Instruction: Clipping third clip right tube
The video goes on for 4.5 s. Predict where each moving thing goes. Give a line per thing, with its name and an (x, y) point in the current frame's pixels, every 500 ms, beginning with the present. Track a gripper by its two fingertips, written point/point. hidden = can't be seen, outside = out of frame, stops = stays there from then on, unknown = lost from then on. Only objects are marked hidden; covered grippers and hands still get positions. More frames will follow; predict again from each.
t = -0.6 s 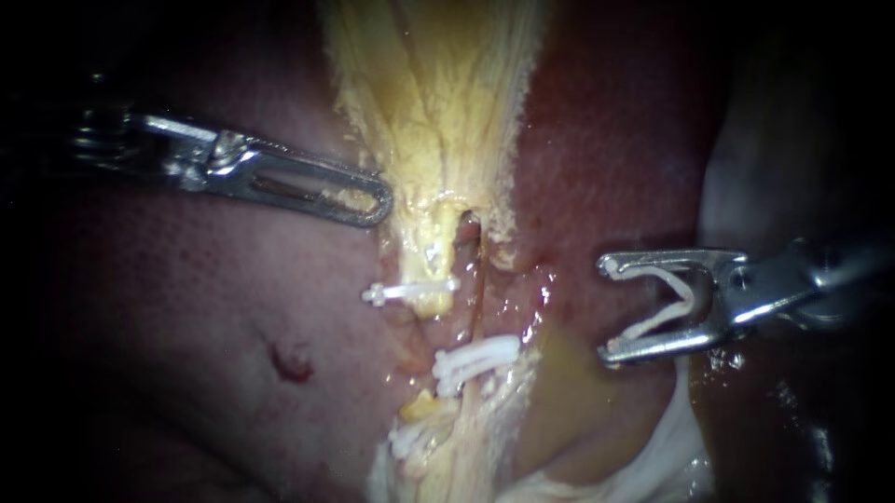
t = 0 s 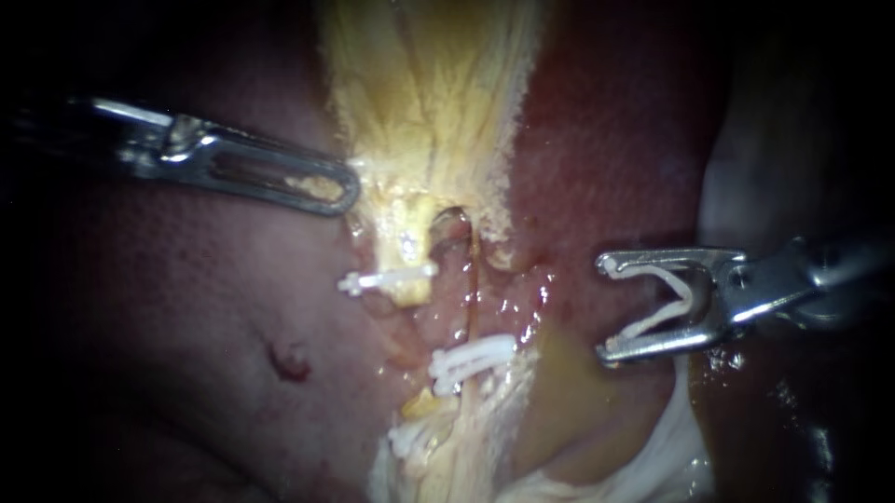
white surgical clip: (652, 302) (602, 288) (552, 275) (505, 270) (475, 273) (460, 280) (459, 284) (460, 288) (463, 276) (466, 269)
left gripper: (358, 187)/(355, 196) (338, 175)/(335, 184) (317, 163)/(315, 171) stops
right gripper: (597, 263)/(597, 354) (551, 249)/(549, 338) (504, 236)/(500, 323) (460, 234)/(452, 312) (428, 239)/(423, 312) (407, 246)/(409, 319) (403, 250)/(409, 326) (399, 257)/(413, 333) (400, 264)/(413, 305) (404, 268)/(414, 288)

